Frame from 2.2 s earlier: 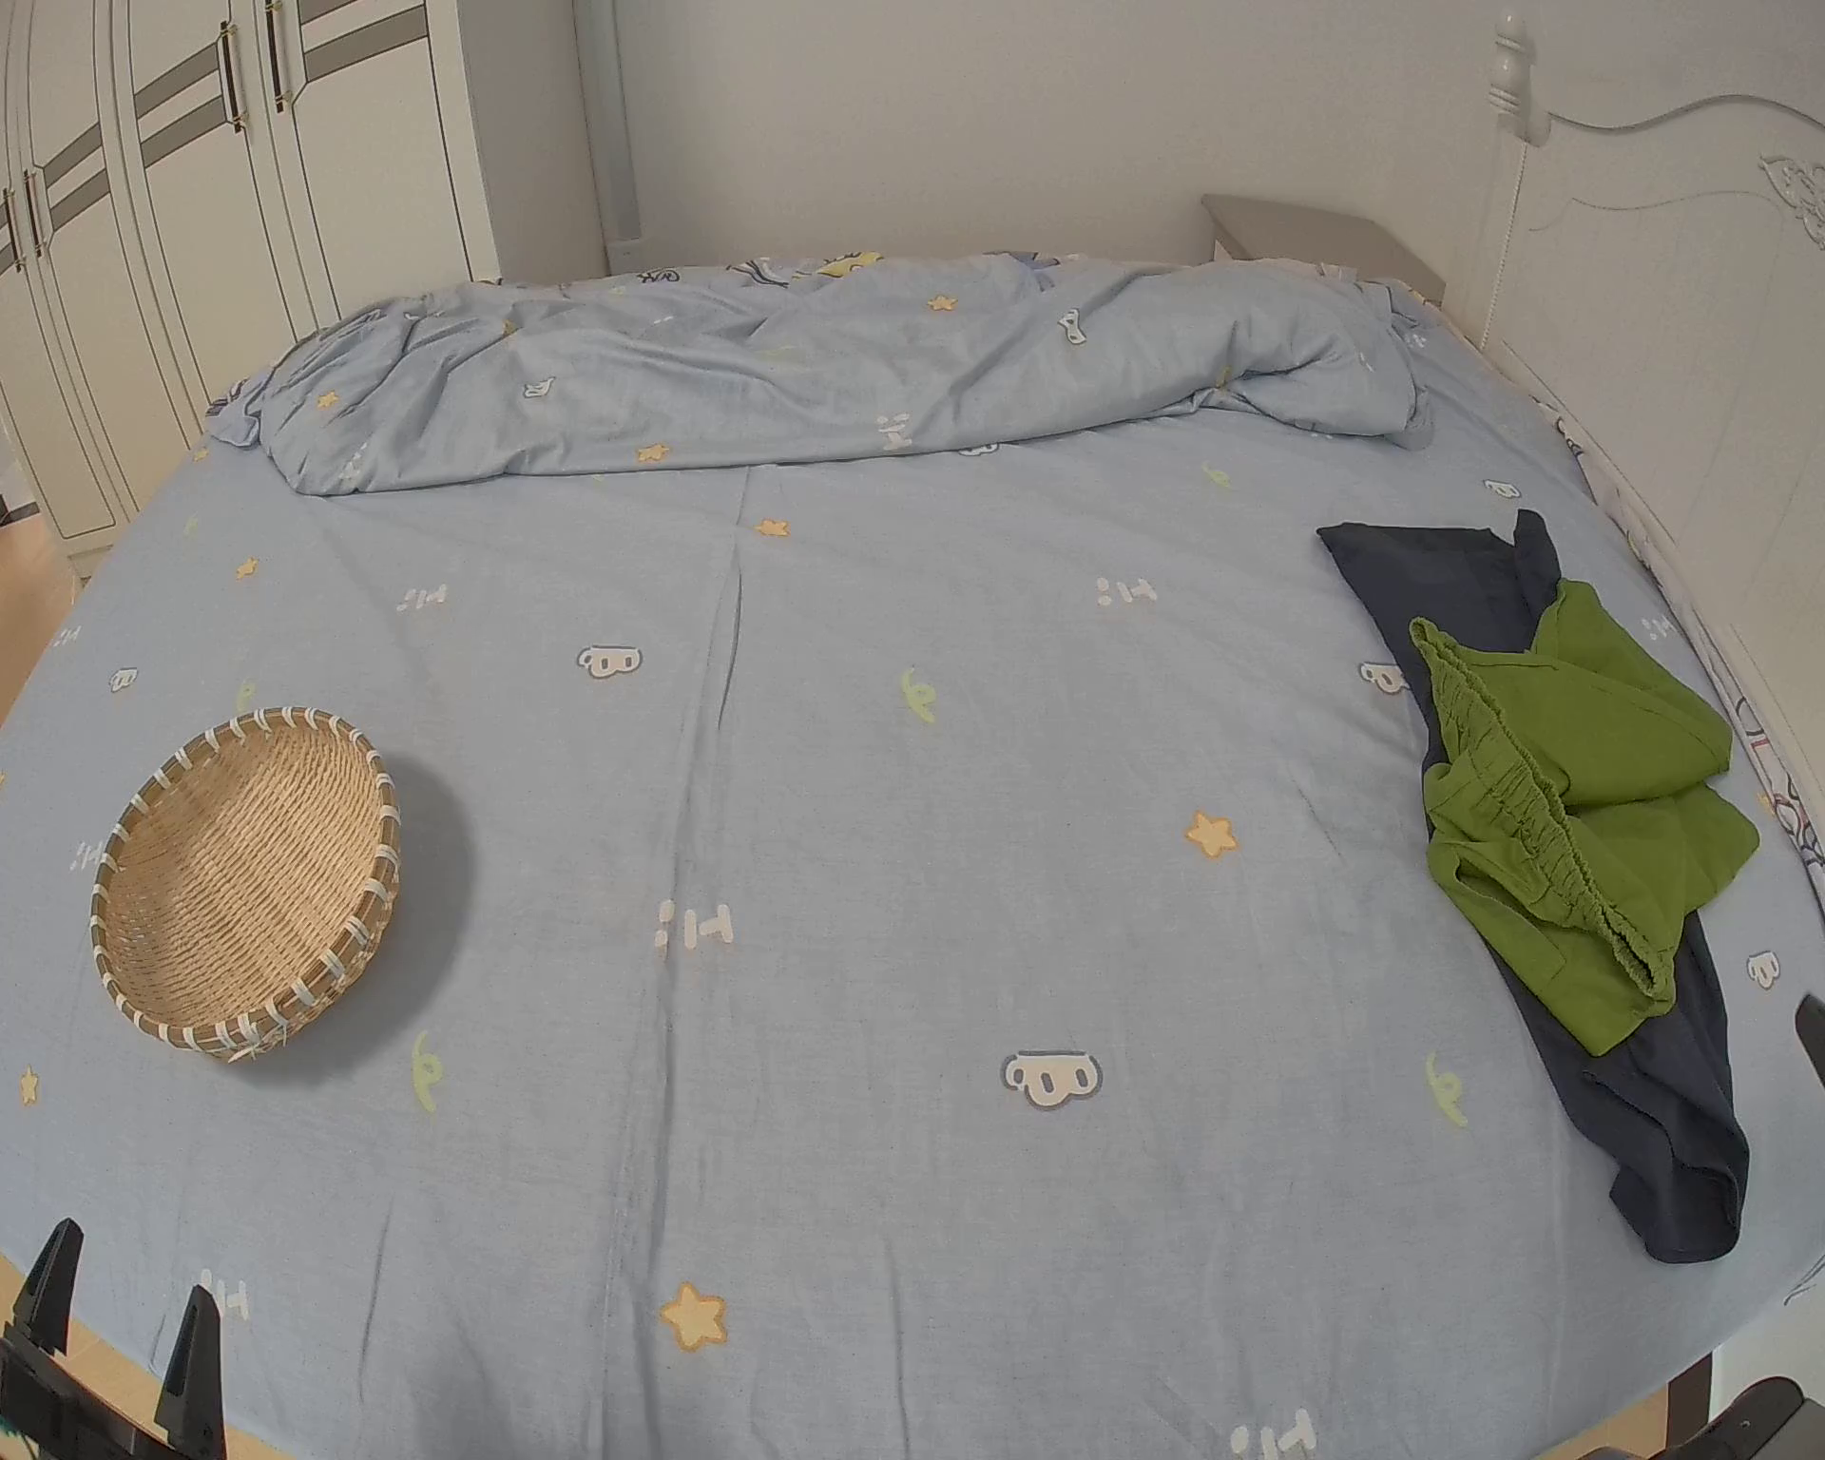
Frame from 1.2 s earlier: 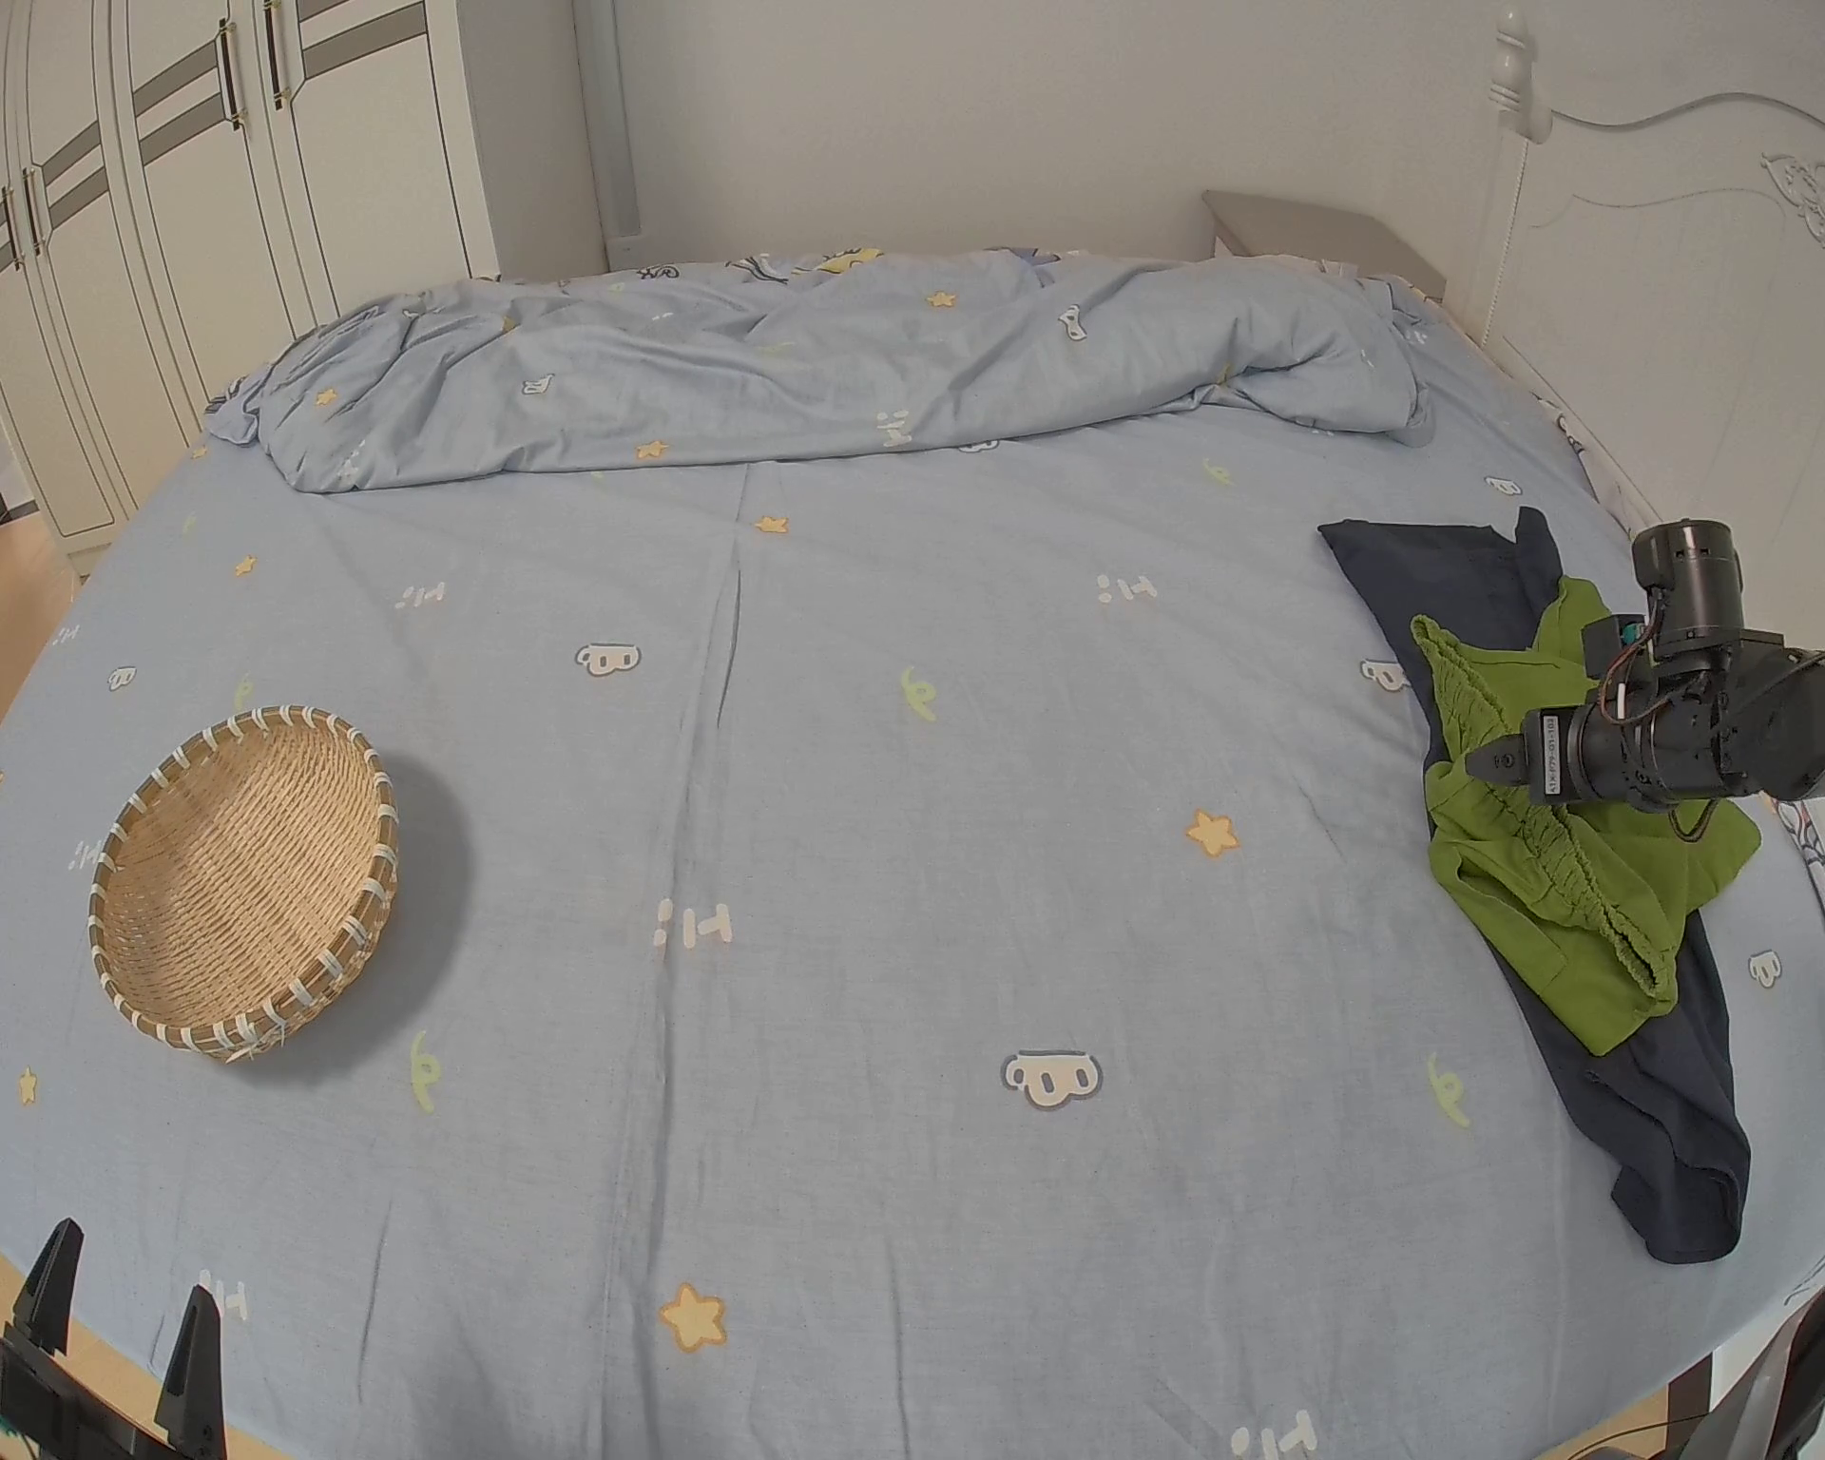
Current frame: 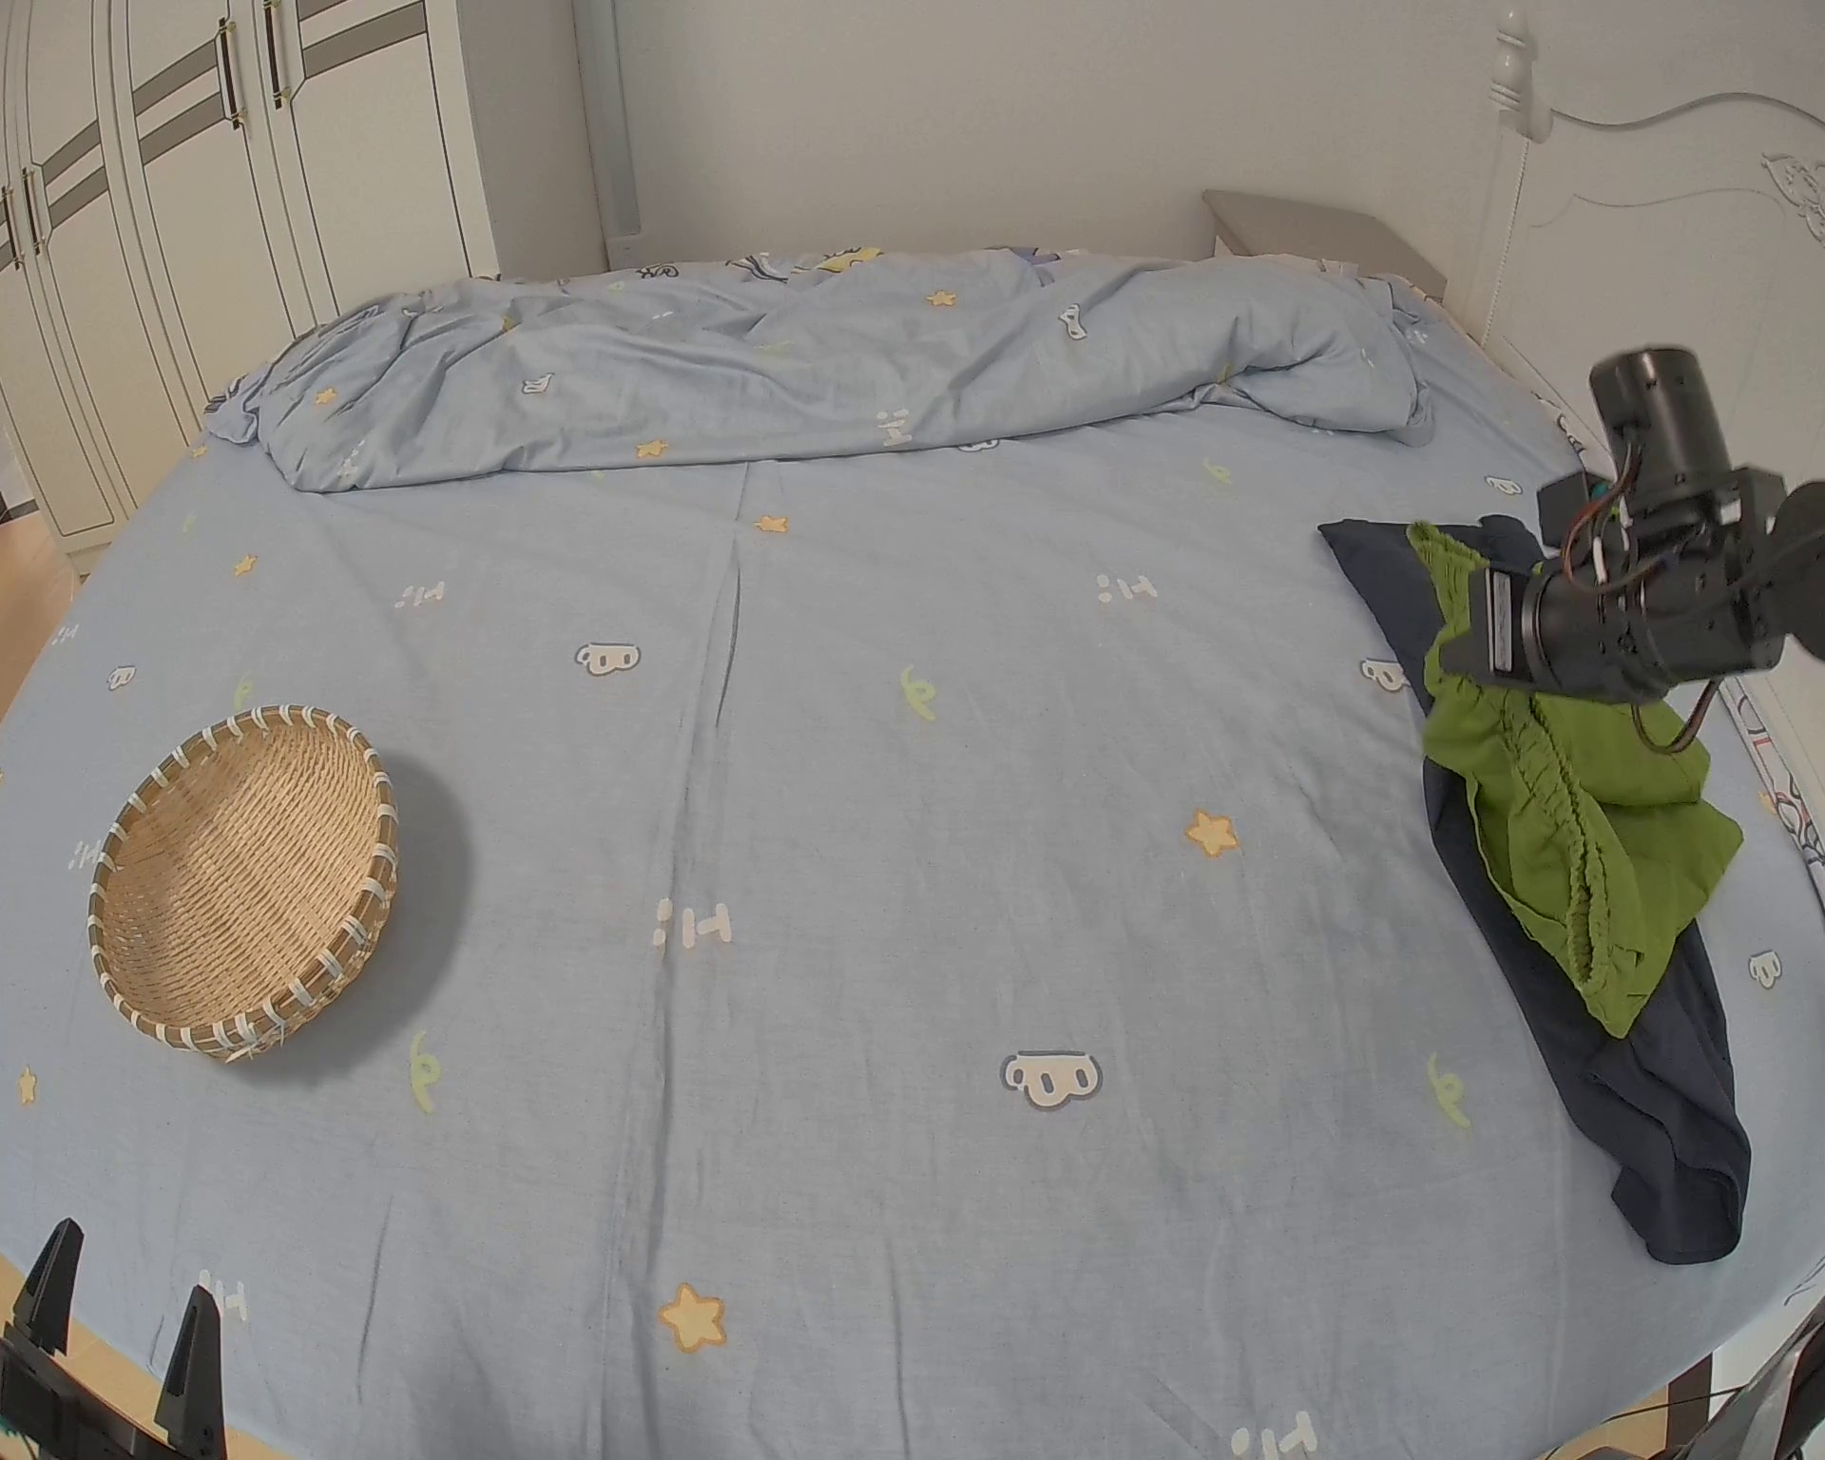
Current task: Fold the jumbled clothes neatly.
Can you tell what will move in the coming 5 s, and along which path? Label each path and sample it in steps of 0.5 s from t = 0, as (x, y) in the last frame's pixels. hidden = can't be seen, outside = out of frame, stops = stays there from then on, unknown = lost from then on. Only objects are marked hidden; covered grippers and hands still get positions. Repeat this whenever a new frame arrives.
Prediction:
green drawstring shorts: (1571, 781) (1373, 865) (1174, 948) (1045, 1010) (1021, 1041) (997, 1072) stops
robot's left gripper: (122, 1289) (122, 1290) (122, 1290) (122, 1289) (122, 1290) (123, 1290) (61, 1247) (122, 1164) (493, 1263) (642, 1346) (676, 1350)
robot's right gripper: (1475, 657) (1443, 407) (1087, 642) (797, 812) (724, 988) (856, 958) (1181, 861) (1275, 897) (1349, 928) (1394, 924) (1414, 907)

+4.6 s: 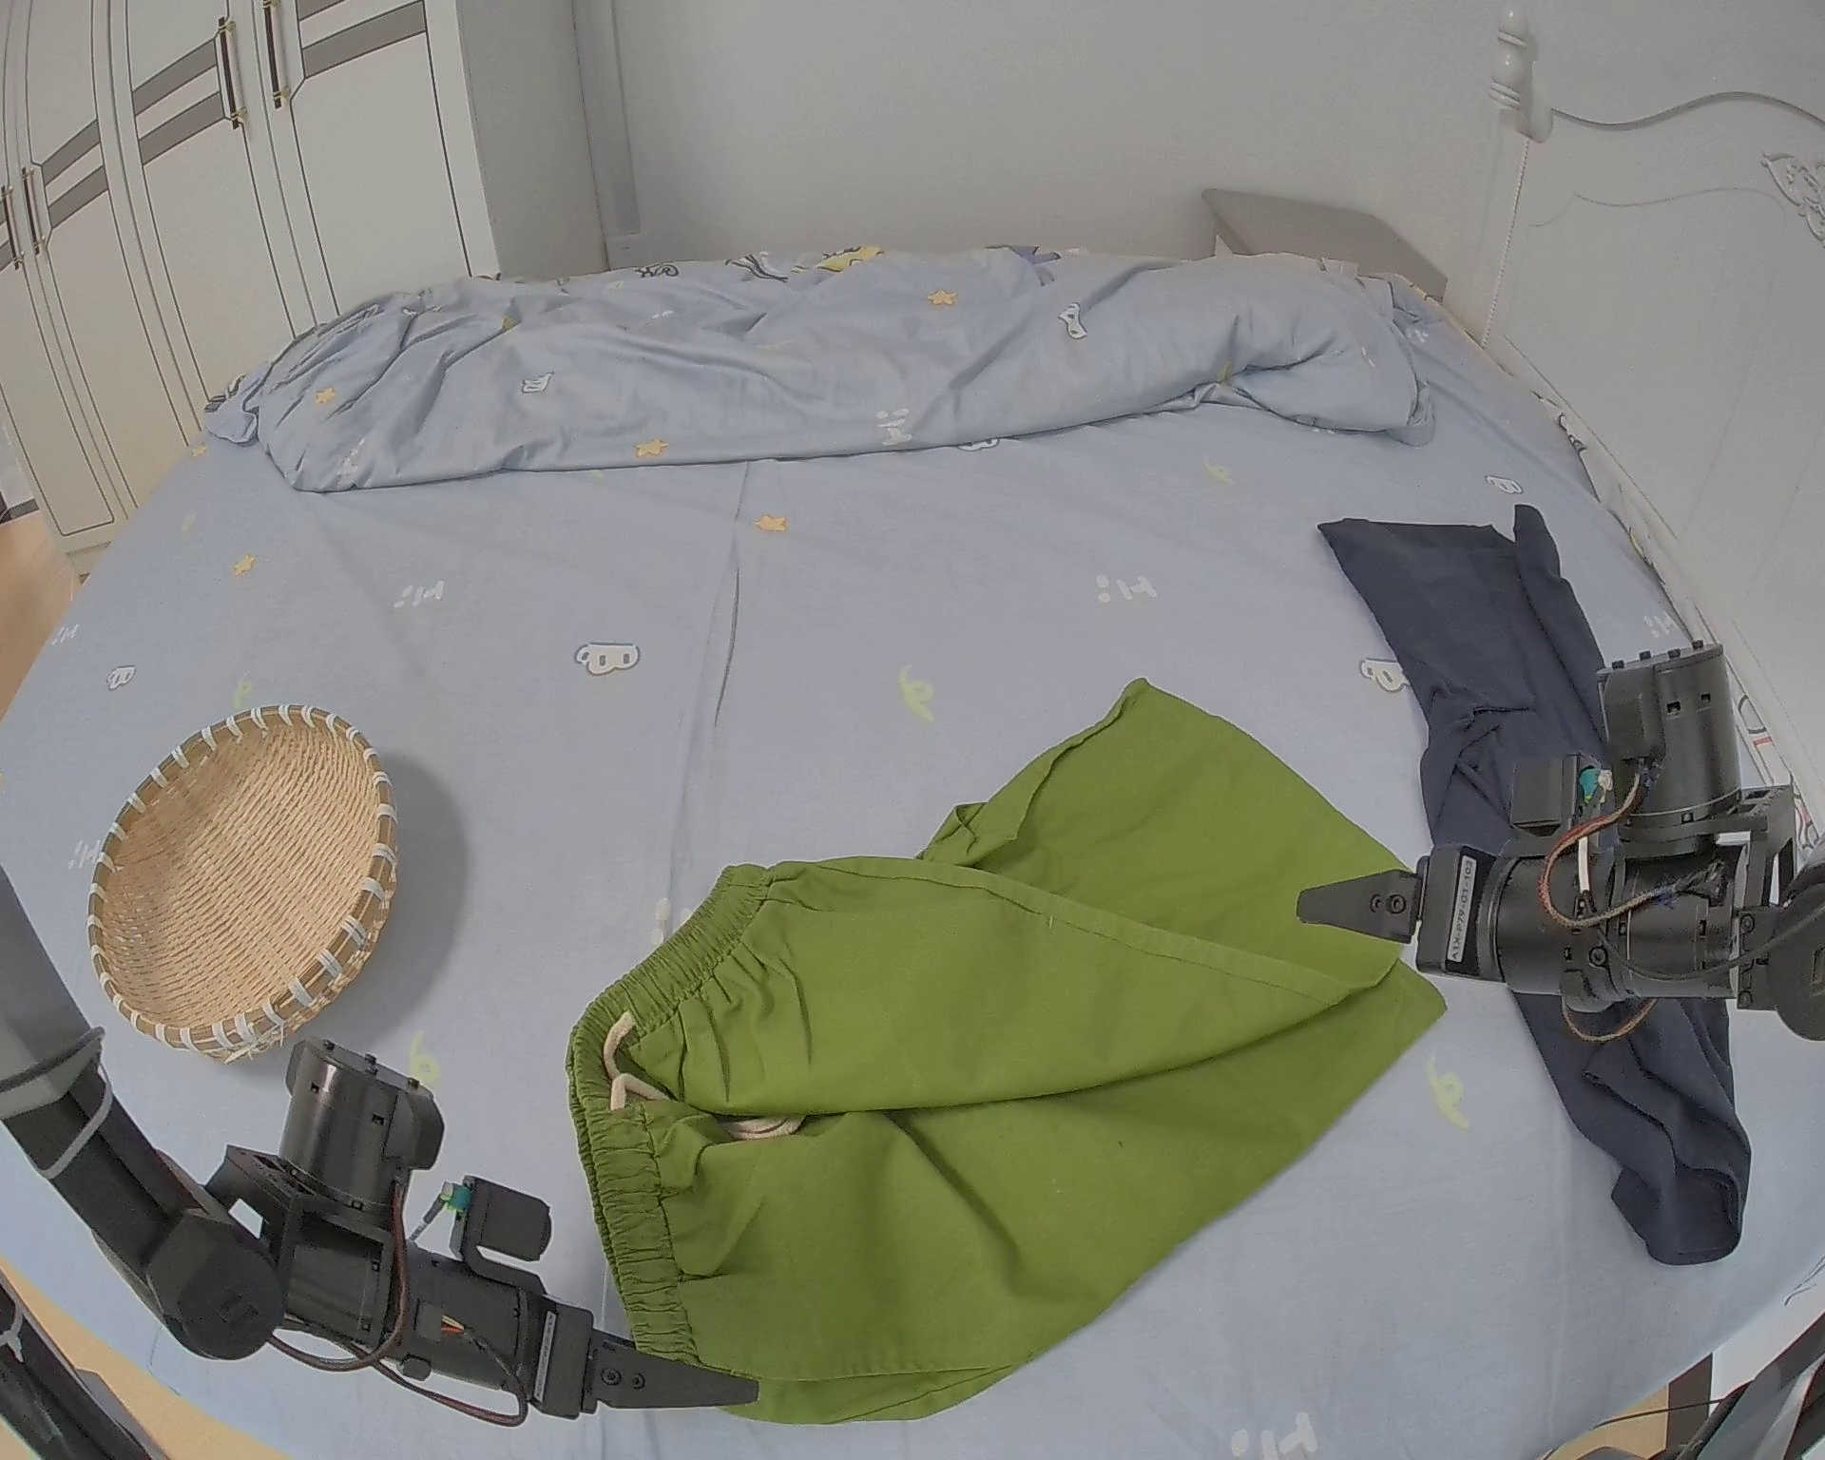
green drawstring shorts: (992, 1078) (992, 1078) (981, 1075) (935, 1061) (931, 1059) (930, 1058) (930, 1058) (930, 1058) (932, 1064) (944, 1123) (952, 1187)
robot's left gripper: (659, 1358) (674, 1342) (617, 1338) (471, 1279) (446, 1251) (454, 1256) (459, 1260) (460, 1262) (446, 1250) (425, 1289) (399, 1320)
robot's right gripper: (1399, 921) (1415, 907) (1422, 917) (1476, 939) (1414, 1050) (1365, 1071) (1344, 1093) (1345, 1115) (1368, 1128) (1411, 1255) (1427, 1326)

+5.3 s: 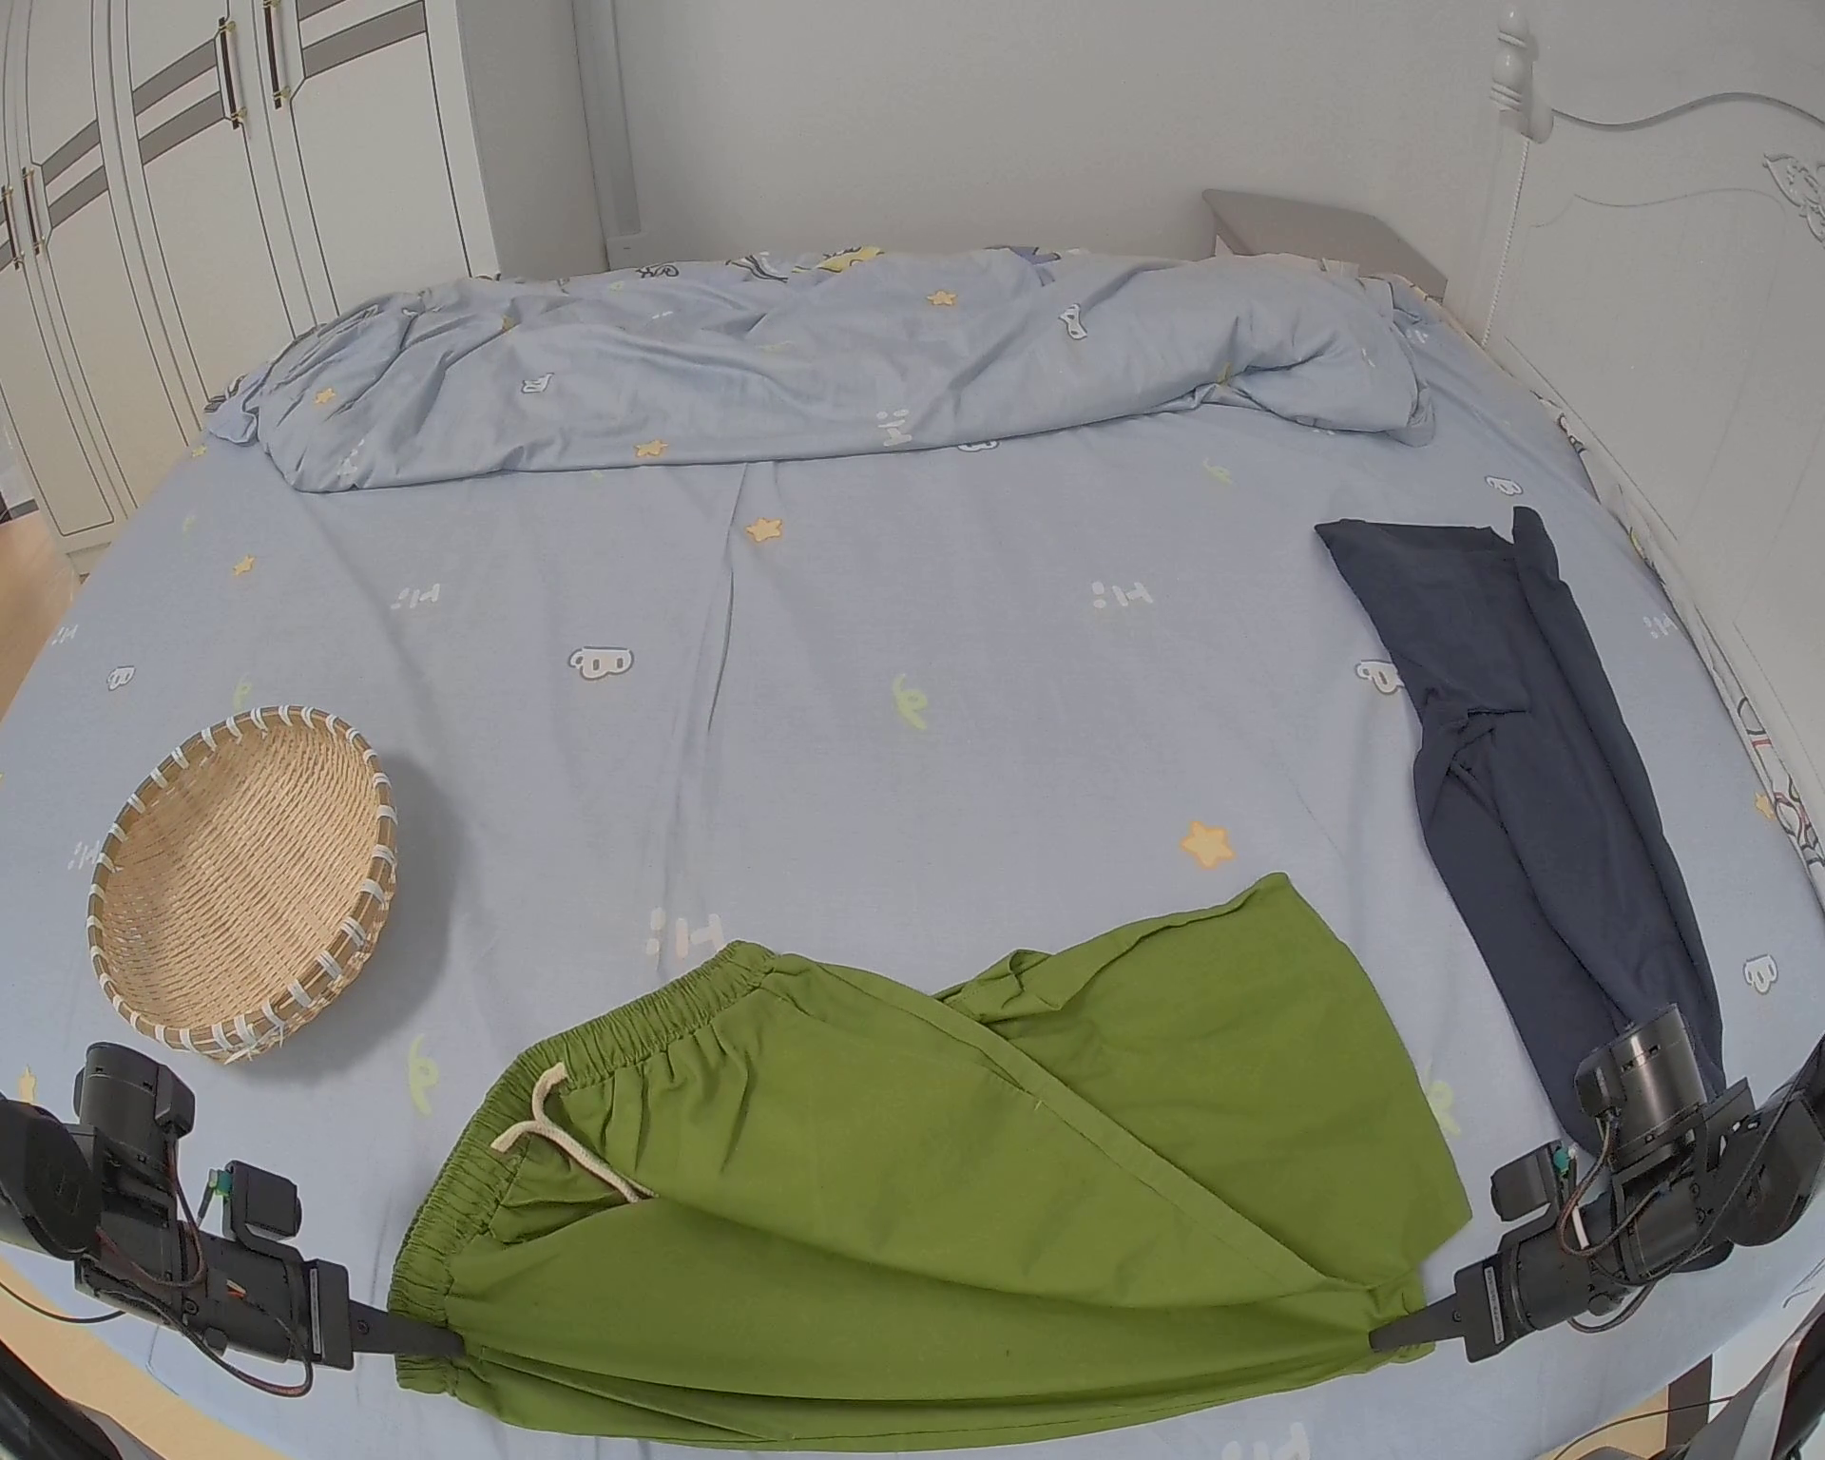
green drawstring shorts: (955, 1192) (955, 1197) (955, 1198) (955, 1198) (955, 1198) (955, 1198) (955, 1198) (930, 1177) (899, 1158) (904, 1173) (904, 1176)
robot's left gripper: (410, 1331) (416, 1335) (339, 1222) (344, 916) (583, 887) (680, 953) (693, 976) (640, 922) (483, 862) (515, 933) (512, 934)
robot's right gripper: (1422, 1327) (1414, 1341) (1478, 1271) (1558, 994) (1524, 962) (1512, 979) (1510, 984) (1512, 975) (1469, 923) (1467, 977) (1436, 1008)

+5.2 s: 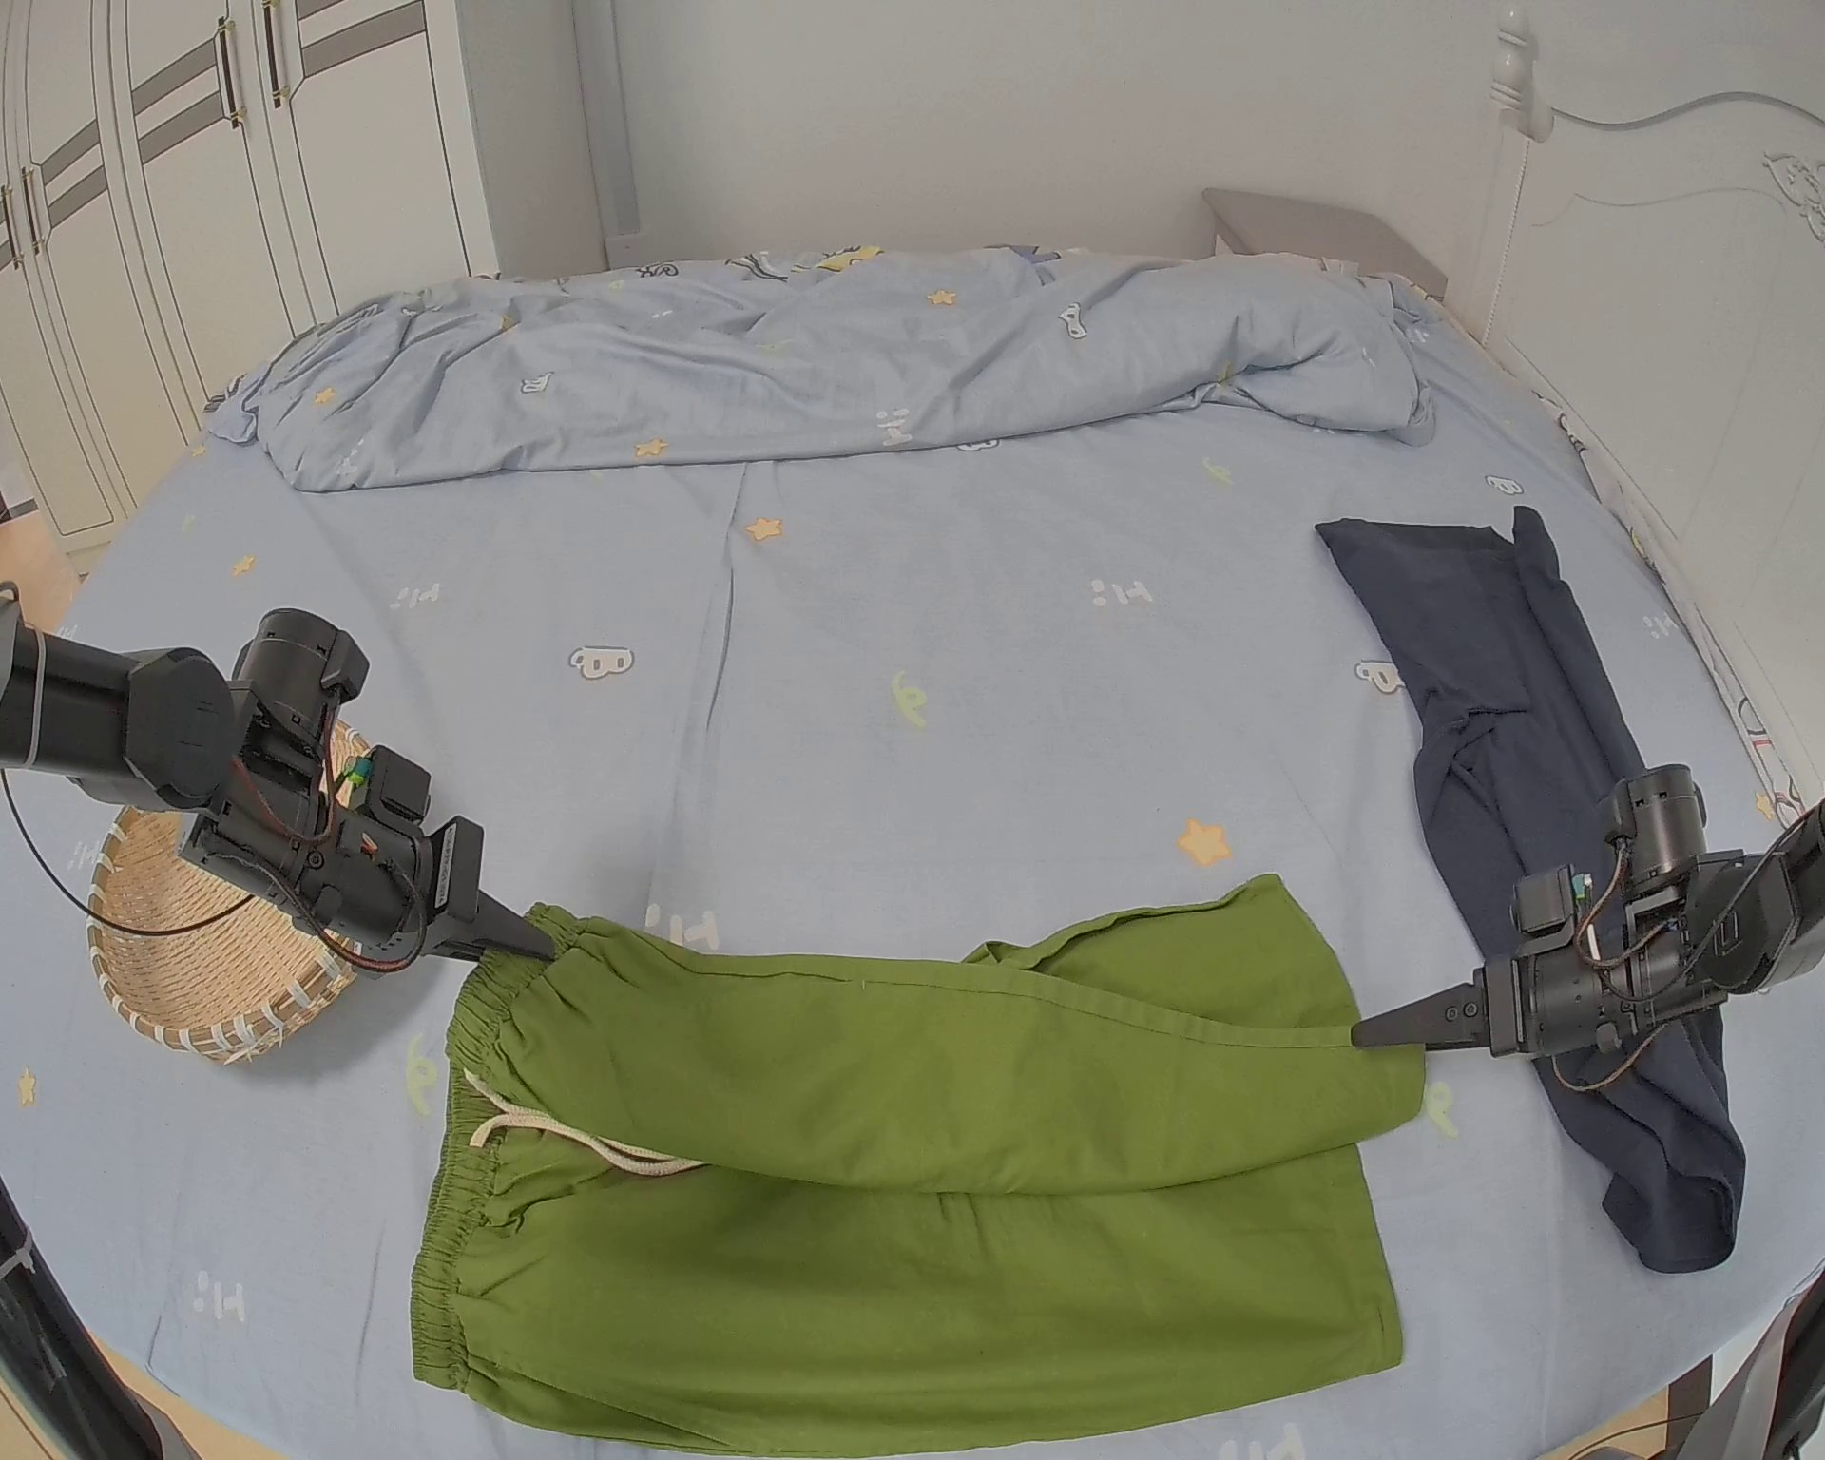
green drawstring shorts: (904, 1178) (904, 1176) (904, 1163) (903, 1138) (900, 1108) (899, 1080) (903, 1059) (904, 1037) (902, 1030) (901, 1034) (901, 1047)
robot's left gripper: (513, 935) (508, 931) (501, 923) (468, 862) (424, 855) (404, 826) (434, 798) (426, 793) (427, 785) stops
robot's right gripper: (1421, 1032) (1415, 1046) (1431, 1008) (1471, 880) (1511, 846) (1376, 710) (1275, 639) (1245, 619) (1229, 605) (1228, 621) (1228, 636)

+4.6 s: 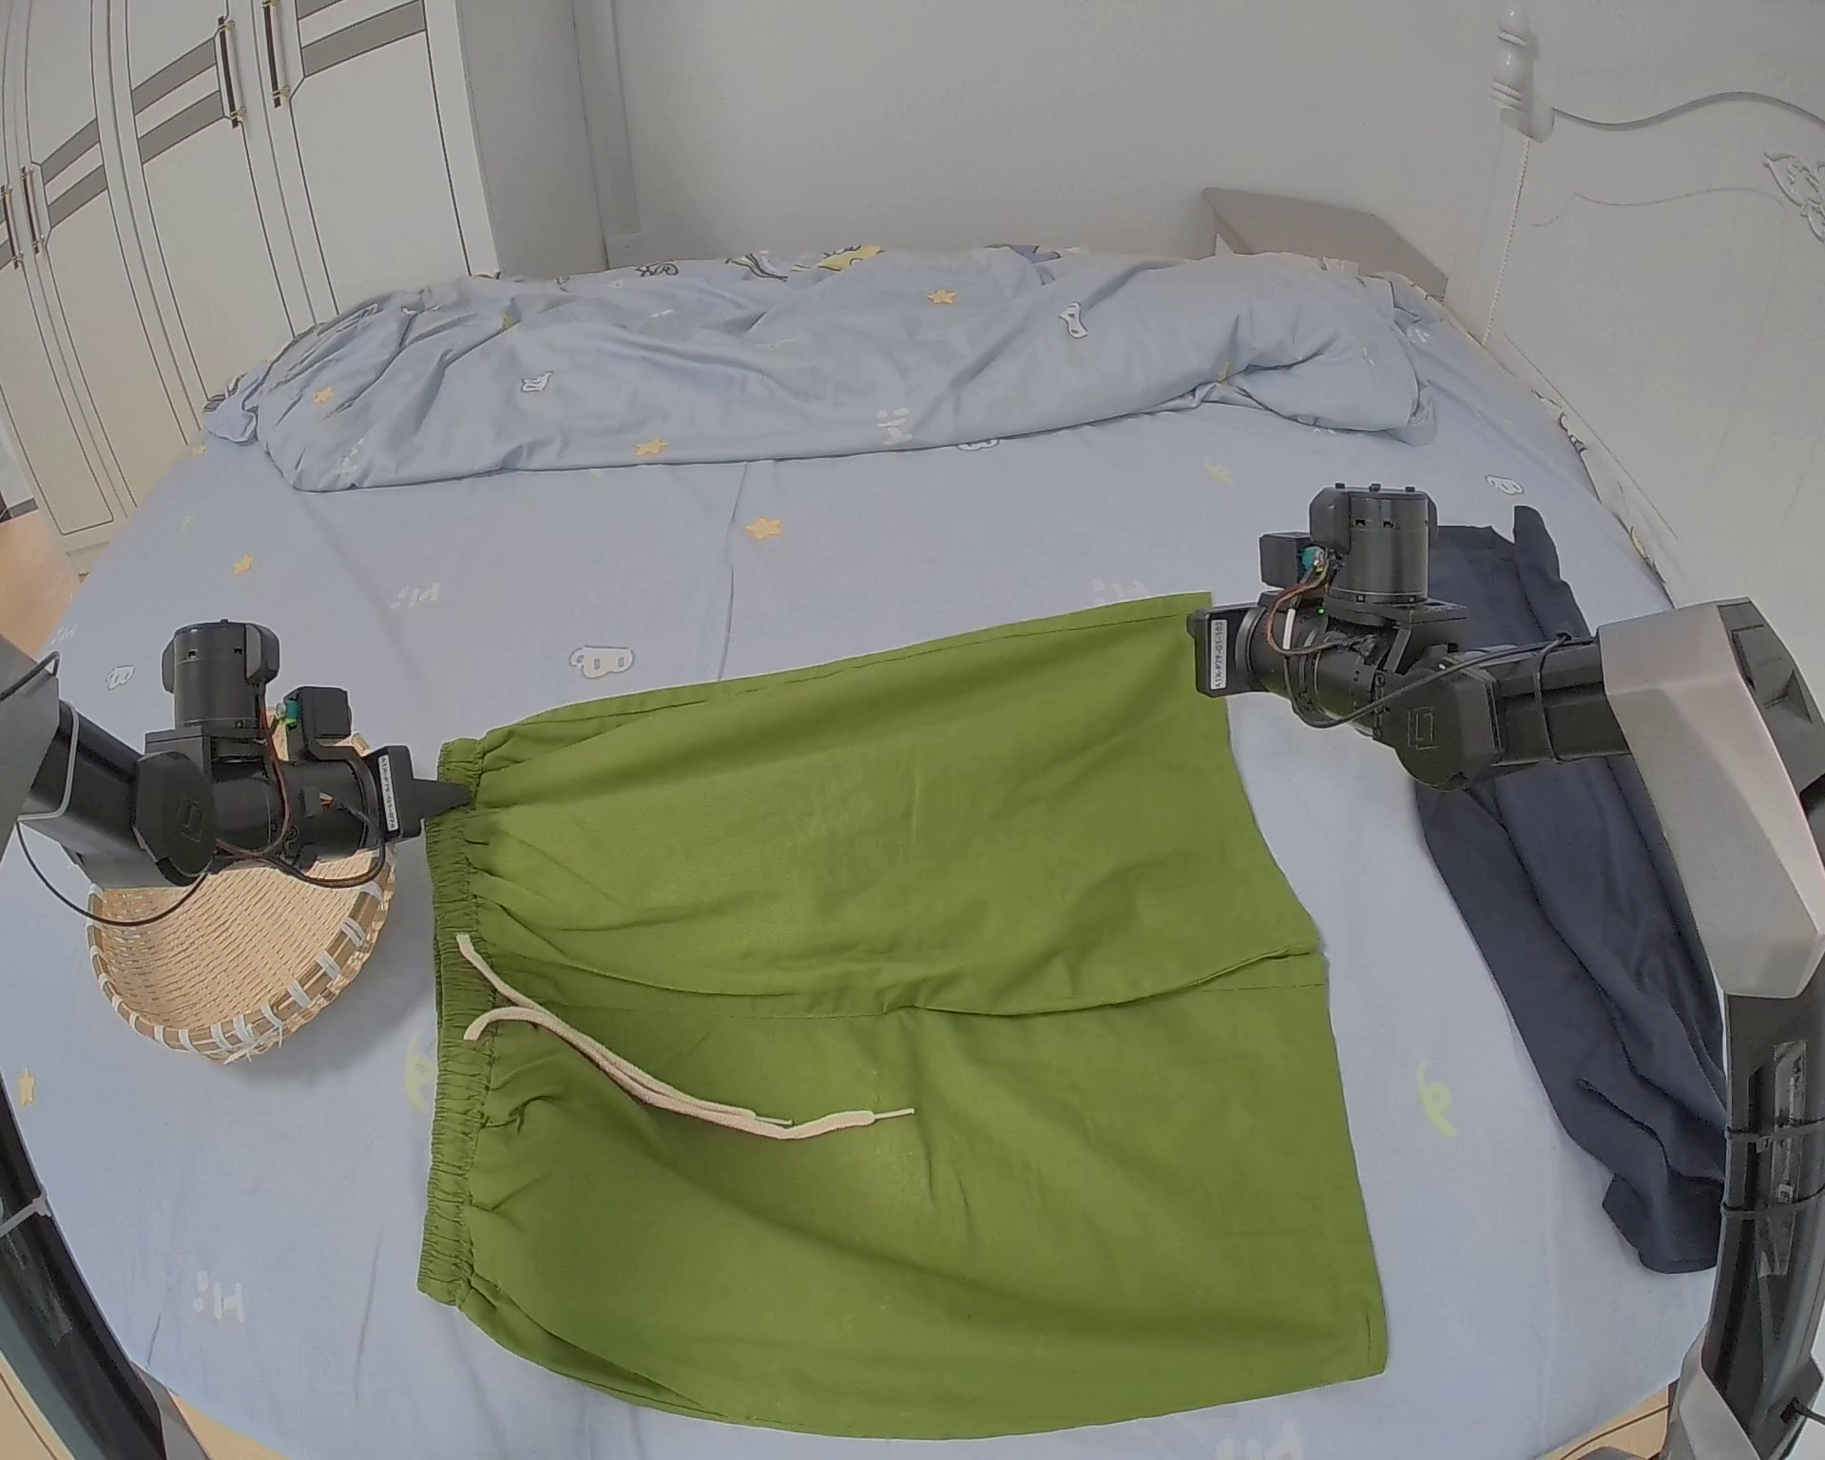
round wicker basket: (245, 884) (211, 904) stops
robot's left gripper: (434, 793) (444, 783) (425, 816) (400, 1099) (425, 1242) (455, 1258) (459, 1265) (418, 1254) (365, 1250) stops
robot's right gripper: (1230, 625) (1226, 636) (1274, 668) (1401, 877) (1465, 912) (1473, 903) (1474, 910) (1472, 927) (1454, 1144) (1400, 1269) (1350, 1350)

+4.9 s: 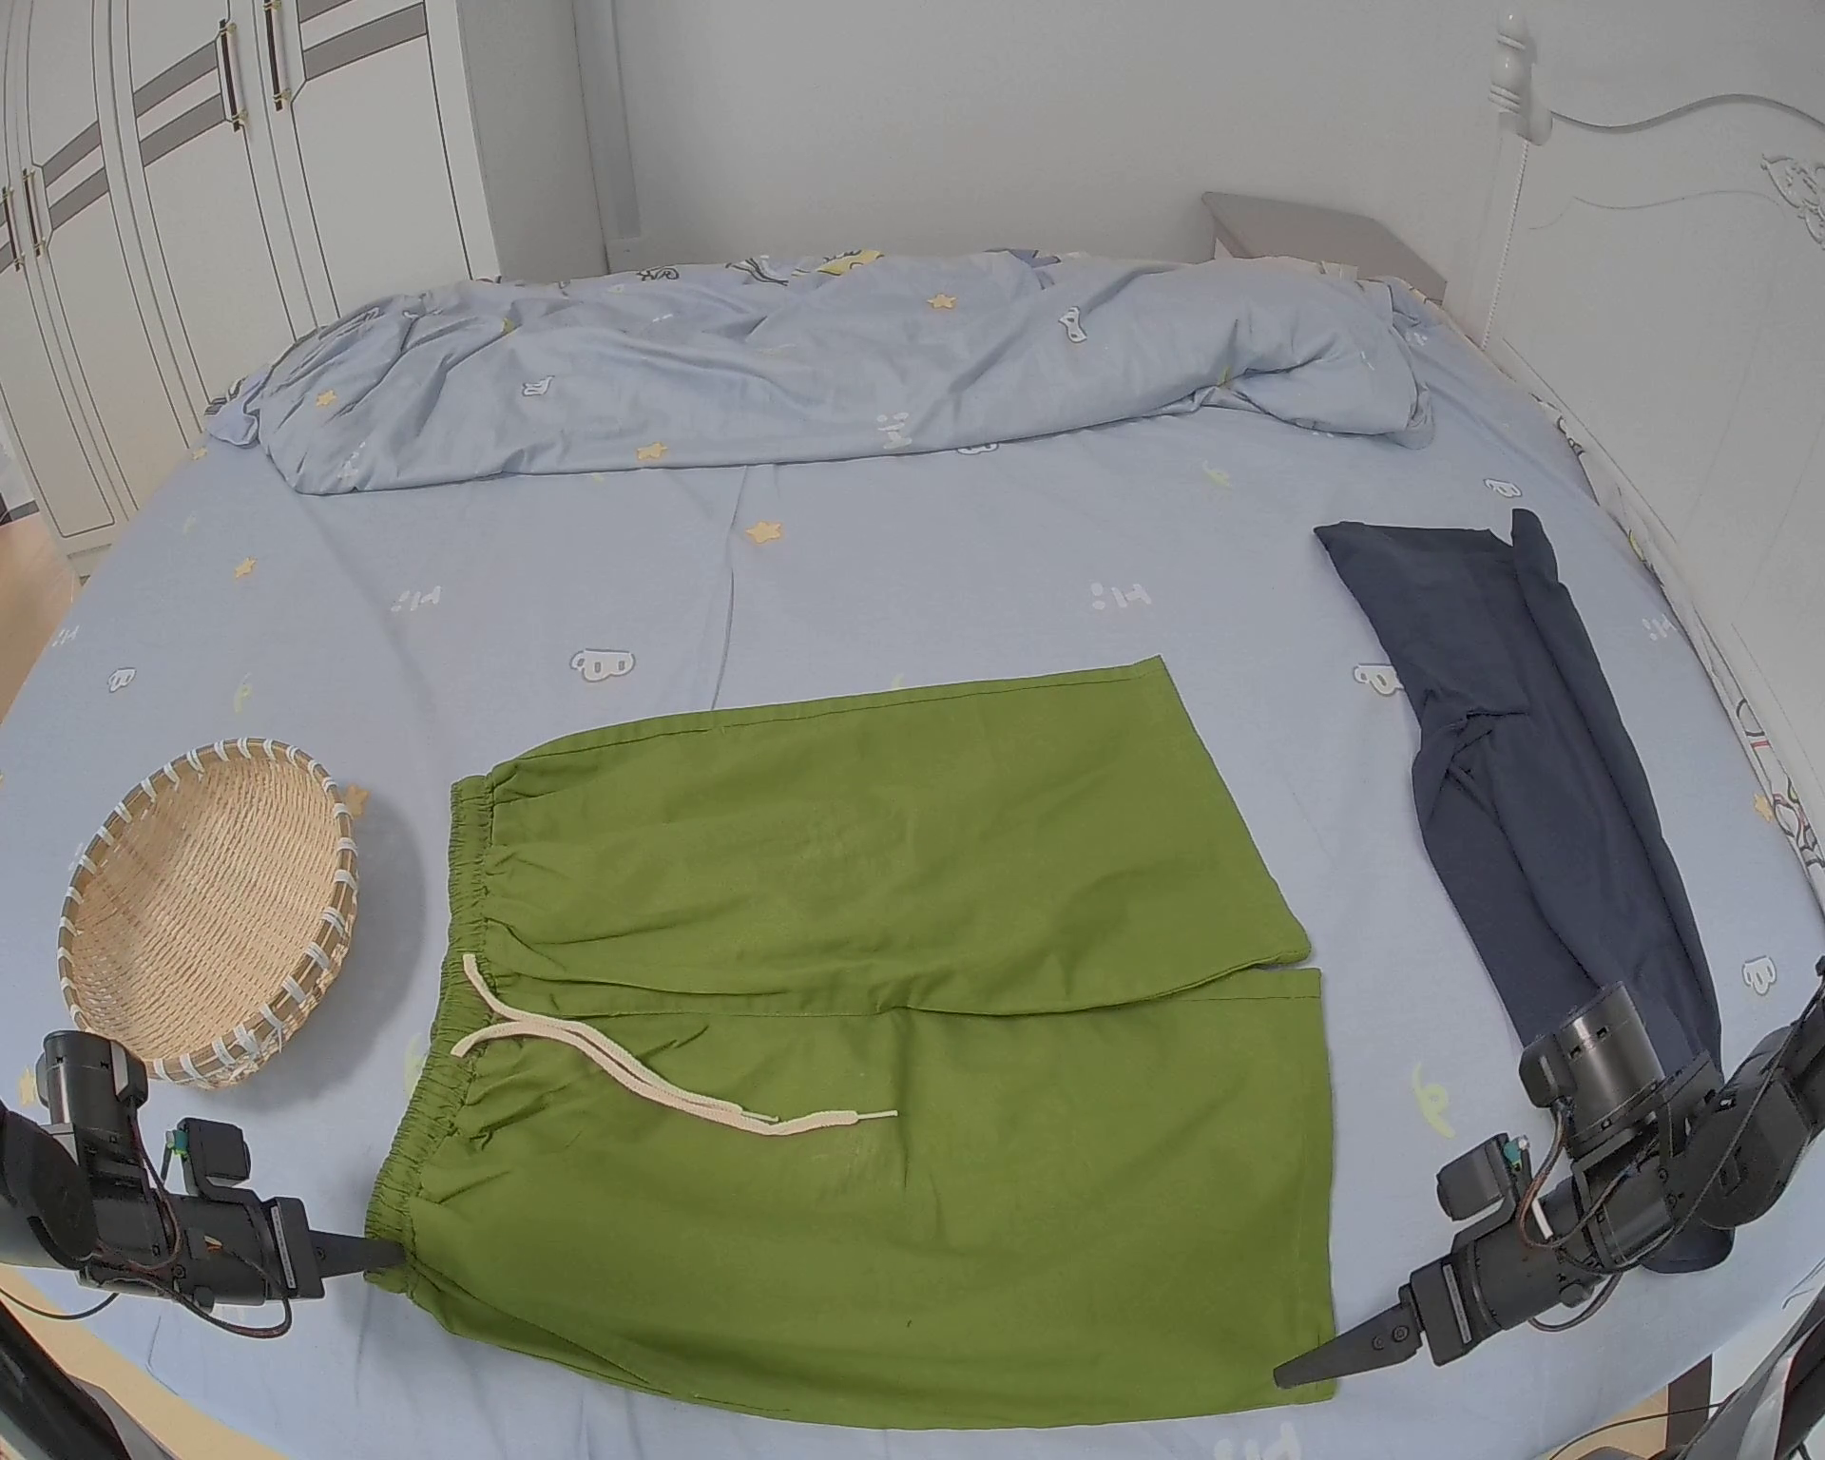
green drawstring shorts: (878, 1052) (878, 1052) (883, 1059) (888, 1048) (895, 972) (901, 896) (905, 837) (896, 842) (888, 848) stops
robot's left gripper: (363, 1248) (364, 1249) (364, 1248) (366, 1266) (350, 1208) (310, 957) (353, 839) (385, 826) (409, 789) stops
robot's right gripper: (1362, 1341) (1316, 1363) (1330, 1375) (1360, 1409) (1371, 1239) (1357, 797) (1315, 601) (1292, 615) (1262, 647) (1233, 681) (1217, 687)

